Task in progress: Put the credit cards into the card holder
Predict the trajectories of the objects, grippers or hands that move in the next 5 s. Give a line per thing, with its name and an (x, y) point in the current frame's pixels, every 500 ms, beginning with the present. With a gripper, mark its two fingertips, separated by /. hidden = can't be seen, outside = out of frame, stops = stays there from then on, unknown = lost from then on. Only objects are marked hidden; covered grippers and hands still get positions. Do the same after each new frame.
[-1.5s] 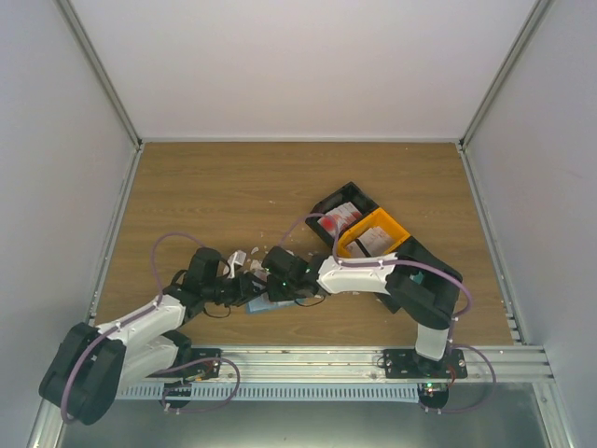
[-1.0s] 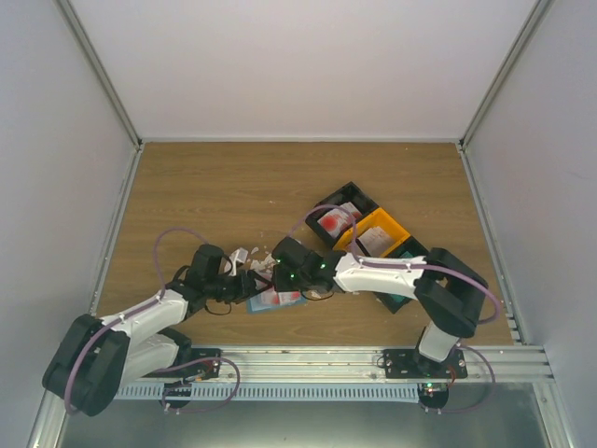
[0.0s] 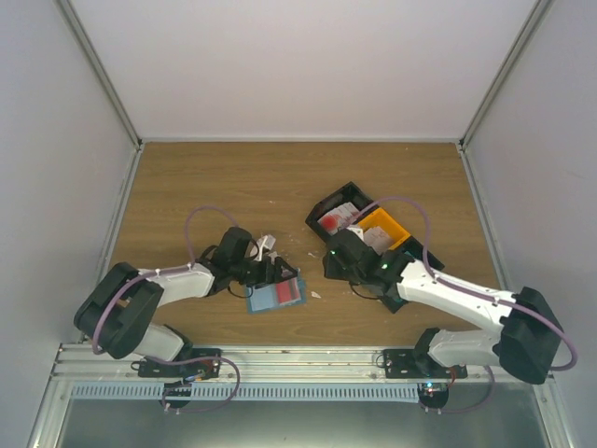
row of three joined black and yellow card bins: (374, 241) (369, 241) (365, 241) (343, 228) (335, 222) stops
teal credit card: hidden hidden (394, 276) (374, 260) (365, 252) (364, 253) (363, 255) (363, 257) stops
robot's left gripper: (281, 278)/(297, 274) (267, 251)/(287, 250) (255, 247)/(279, 245) (256, 247)/(280, 245) (269, 246)/(289, 244) (288, 249)/(302, 244) (299, 248)/(311, 244) (311, 252)/(319, 250) stops
robot's right gripper: (325, 260)/(338, 261) (376, 249)/(399, 259) (374, 246)/(395, 255) (348, 228)/(364, 235) (360, 226)/(373, 227) (359, 242)/(375, 241) (351, 248)/(364, 247) (349, 251)/(359, 250) (343, 253)/(349, 251) (335, 262)/(343, 260) (335, 266)/(346, 264)

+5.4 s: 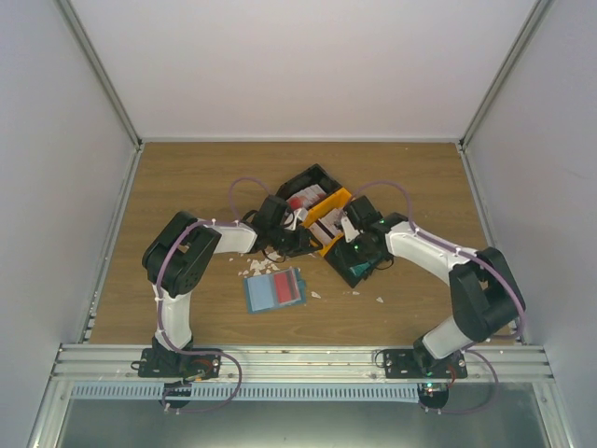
teal credit card: (360, 260) (360, 253) (362, 240) (367, 231) (364, 228) (360, 231) (361, 231) (360, 232) (359, 229) (360, 225) (359, 224)
robot's left gripper: (315, 250)/(323, 248) (314, 250)/(323, 247) (311, 242)/(326, 239) (316, 236)/(333, 235) (333, 240)/(346, 239) (348, 245)/(353, 243) (353, 241)/(353, 241) (352, 243)/(353, 242) (352, 236)/(352, 236) stops
robot's right gripper: (340, 261)/(342, 260) (347, 255)/(348, 254) (358, 237)/(359, 237) (369, 226)/(370, 226) (364, 225)/(364, 225) (360, 228)/(360, 228) (364, 227)/(365, 228) (368, 229)/(369, 231) stops

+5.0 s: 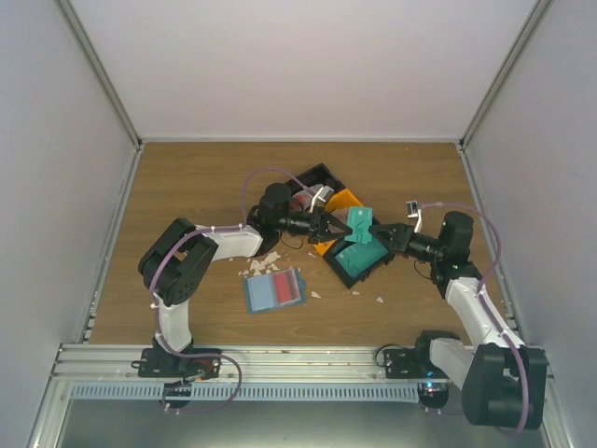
teal credit card: (359, 224) (358, 224) (360, 222) (360, 221) (352, 228) (312, 243) (262, 260) (244, 277) (238, 285) (234, 294) (237, 297)
teal credit card: (360, 226) (359, 226) (361, 223) (364, 217) (372, 202) (359, 217) (312, 260) (289, 279) (285, 279) (279, 282) (278, 287)
robot's left gripper: (351, 233)/(351, 232) (350, 232)/(350, 232) (352, 231)/(352, 231) (353, 230)/(353, 229) (349, 236)/(349, 236) (307, 241)/(307, 241) (257, 276)/(257, 276) (241, 288)/(242, 287) (237, 293)/(238, 293) (235, 302)/(235, 302) (236, 304)/(236, 304)
robot's right gripper: (370, 229)/(371, 230) (370, 230)/(371, 232) (369, 227)/(370, 229) (369, 221)/(369, 221) (378, 205)/(378, 206) (376, 213)/(376, 214) (308, 269)/(308, 269) (293, 280)/(294, 280) (289, 280)/(289, 280) (283, 283)/(283, 283) (284, 287)/(284, 287)

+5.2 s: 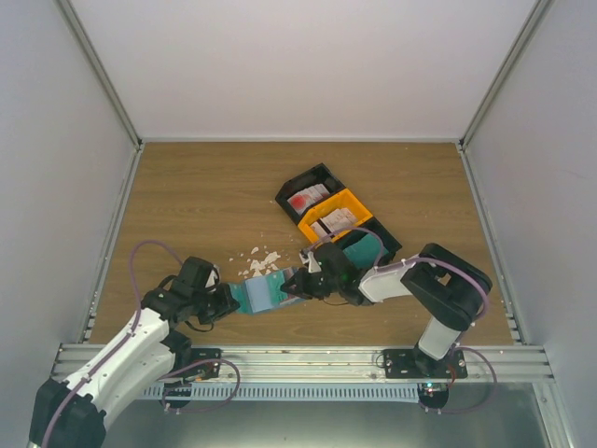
teal credit card: (239, 298) (240, 299) (239, 299) (239, 299) (240, 298) (237, 269) (248, 253) (260, 273) (263, 284) (265, 286) (268, 285)
teal credit card: (277, 287) (272, 290) (266, 292) (260, 292) stops
robot's left gripper: (237, 305)/(238, 305) (239, 306)/(240, 306) (240, 306)/(240, 306) (241, 306)/(241, 305) (242, 306)/(243, 306) (236, 280)/(236, 280) (249, 258)/(250, 258) (257, 282)/(257, 281) (261, 290)/(261, 290) (264, 291)/(265, 291) (266, 293)/(267, 292)
robot's right gripper: (282, 289)/(282, 289) (276, 291)/(277, 291) (270, 295)/(272, 295) (260, 293)/(270, 294) (256, 291)/(270, 289) (274, 274)/(296, 272) (293, 275)/(312, 273) (294, 282)/(307, 280) (296, 284)/(307, 285) stops

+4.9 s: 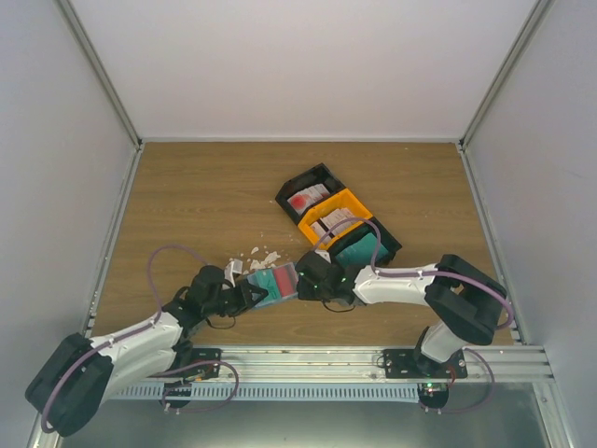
teal credit card: (268, 286) (270, 285) (270, 285) (272, 280) (269, 272) stops
robot's left gripper: (266, 293)/(267, 293) (268, 292)/(269, 292) (269, 292)/(270, 291) (271, 289)/(271, 288) (270, 282)/(271, 282) (265, 284)/(265, 284) stops

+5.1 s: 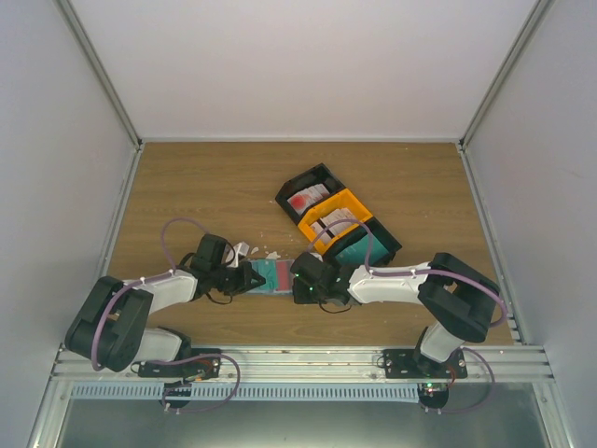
robot's left gripper: (263, 281)/(264, 281) (266, 285)/(266, 285) (268, 285)/(268, 285) (272, 283)/(274, 282) (260, 285)/(273, 281) (250, 288)/(273, 281) (242, 284)/(262, 279) (252, 282)/(261, 280) (259, 283)/(268, 282) (262, 272)/(278, 271) (258, 277)/(273, 274)
robot's right gripper: (295, 293)/(300, 293) (295, 293)/(300, 293) (294, 293)/(298, 293) (292, 292)/(296, 292) (298, 289)/(311, 289) (286, 281)/(300, 281) (289, 284)/(303, 284) (274, 287)/(285, 286) (278, 278)/(287, 278) (290, 269)/(302, 268) (286, 274)/(300, 271)

